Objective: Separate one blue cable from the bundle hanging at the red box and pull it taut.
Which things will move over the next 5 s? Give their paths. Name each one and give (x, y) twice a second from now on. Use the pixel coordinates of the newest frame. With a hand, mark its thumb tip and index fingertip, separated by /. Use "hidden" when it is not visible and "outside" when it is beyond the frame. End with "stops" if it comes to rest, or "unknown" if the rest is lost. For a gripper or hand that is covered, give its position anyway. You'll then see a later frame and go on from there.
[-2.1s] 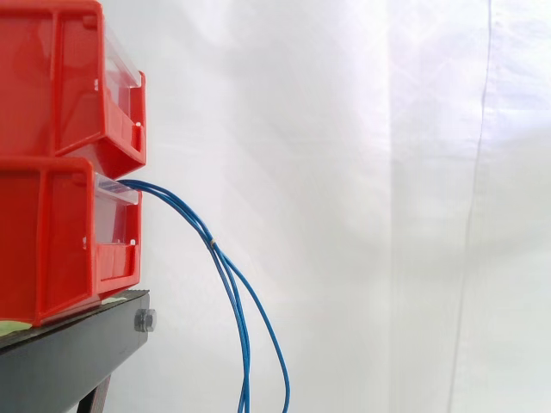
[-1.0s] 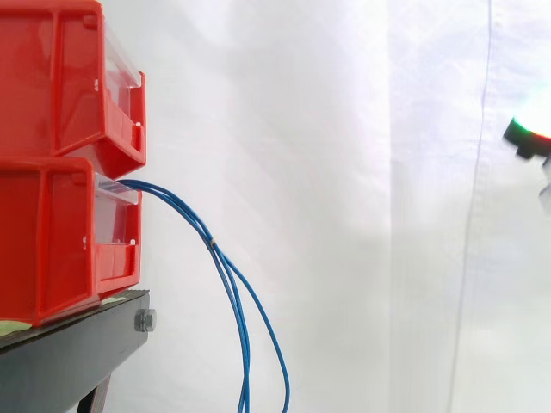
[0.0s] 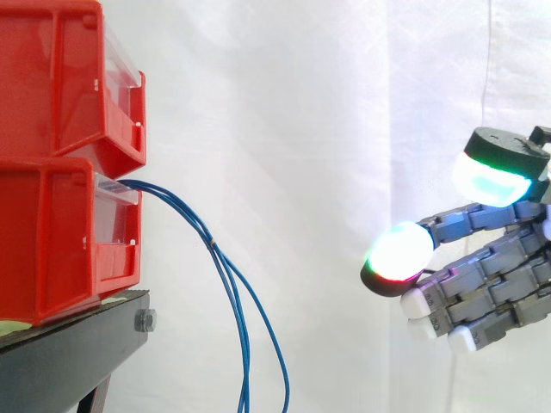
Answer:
blue cable: (226, 265) (226, 265) (226, 265) (226, 265) (226, 265) (225, 265) (225, 265) (224, 265) (225, 265) (229, 263) (239, 252)
blue cable bundle: (224, 262) (224, 262) (224, 262) (224, 262) (224, 262) (224, 262) (224, 262) (224, 262) (225, 262) (229, 261) (242, 253)
five-fingered robot hand: (474, 185)/(389, 258) (421, 216)/(341, 287) (385, 239)/(305, 312) (360, 258)/(278, 334) (339, 271)/(254, 352) (336, 262)/(246, 356) (337, 260)/(237, 353) (339, 259)/(228, 350) (318, 260)/(201, 349) (304, 239)/(190, 323) (304, 221)/(206, 288)

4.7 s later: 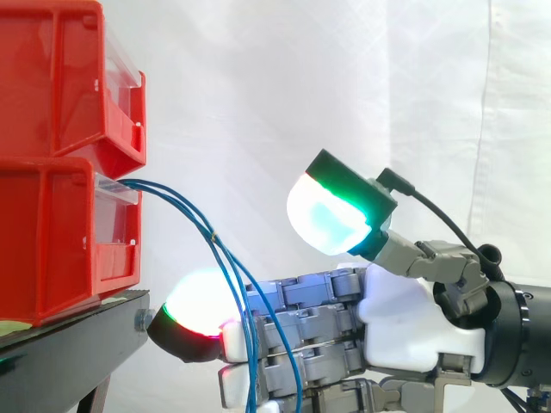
blue cable: (231, 262) (244, 246) (270, 232) (283, 223) (296, 214) (304, 209) (302, 211) (298, 214) (297, 215) stops
blue cable bundle: (231, 260) (249, 248) (273, 235) (286, 226) (299, 218) (307, 214) (304, 215) (299, 216) stops
five-fingered robot hand: (305, 224)/(193, 305) (303, 219)/(215, 276) (293, 225)/(244, 251) (300, 216)/(256, 237) (314, 209)/(268, 226) (320, 195)/(277, 223) (313, 192)/(280, 227) (319, 214)/(280, 230) (308, 200)/(278, 229) (323, 223)/(280, 235) (317, 221)/(283, 234)

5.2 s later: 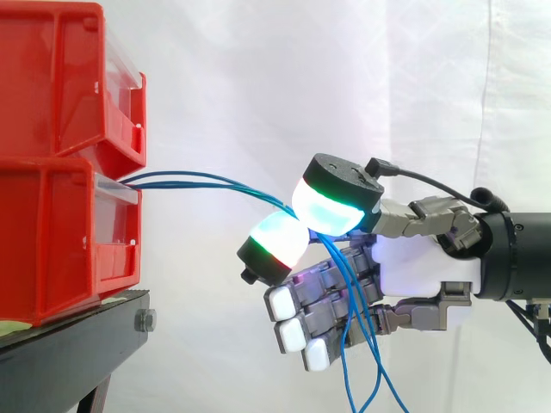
blue cable: (294, 213) (288, 219) (285, 223) (283, 229) (290, 220) (292, 213) (288, 217) (285, 220) (282, 218) (280, 214) (282, 208)
blue cable bundle: (297, 216) (288, 225) (290, 228) (286, 236) (285, 234) (281, 242) (281, 242) (279, 243) (270, 246) (264, 247) (262, 247)
five-fingered robot hand: (308, 213)/(284, 232) (321, 263)/(284, 247) (297, 216)/(288, 250) (307, 233)/(290, 260) (313, 237)/(294, 256) (330, 264)/(294, 250) (313, 232)/(294, 252) (308, 228)/(289, 253) (311, 251)/(283, 253) (313, 266)/(280, 252) (313, 274)/(281, 247)

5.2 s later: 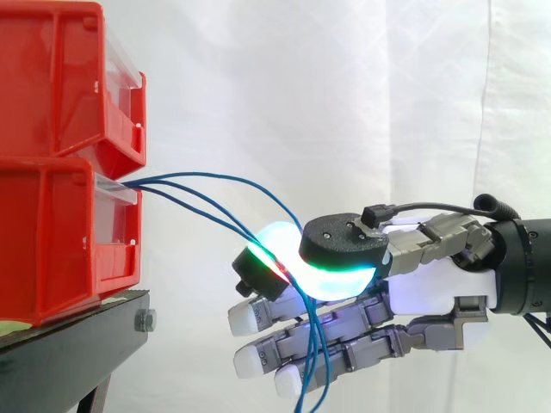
blue cable: (283, 206) (286, 203) (285, 209) (286, 211) (287, 214) (285, 216) (286, 217) (289, 219) (298, 227) (310, 236) (321, 246)
blue cable bundle: (261, 247) (263, 247) (269, 246) (271, 246) (272, 246) (273, 246) (276, 243) (278, 244) (279, 253) (279, 265) (278, 276)
five-fingered robot hand: (312, 278)/(282, 244) (316, 277)/(285, 235) (310, 235)/(281, 238) (308, 224)/(282, 239) (306, 219)/(282, 240) (303, 224)/(283, 242) (303, 224)/(283, 242) (313, 231)/(294, 250) (339, 251)/(318, 269) (371, 276)/(348, 294) (403, 301)/(378, 318)

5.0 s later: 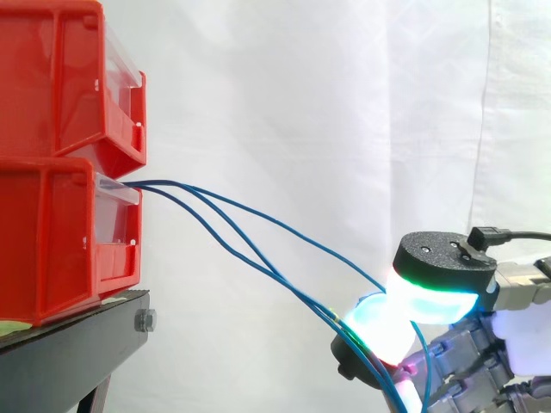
blue cable: (321, 246) (327, 232) (325, 232) (326, 233) (327, 238) (327, 240) stops
five-fingered robot hand: (403, 301)/(378, 318) (404, 286)/(376, 301) (401, 288)/(373, 300) (402, 289)/(374, 303) (401, 288)/(377, 308) (400, 289)/(378, 310) stops

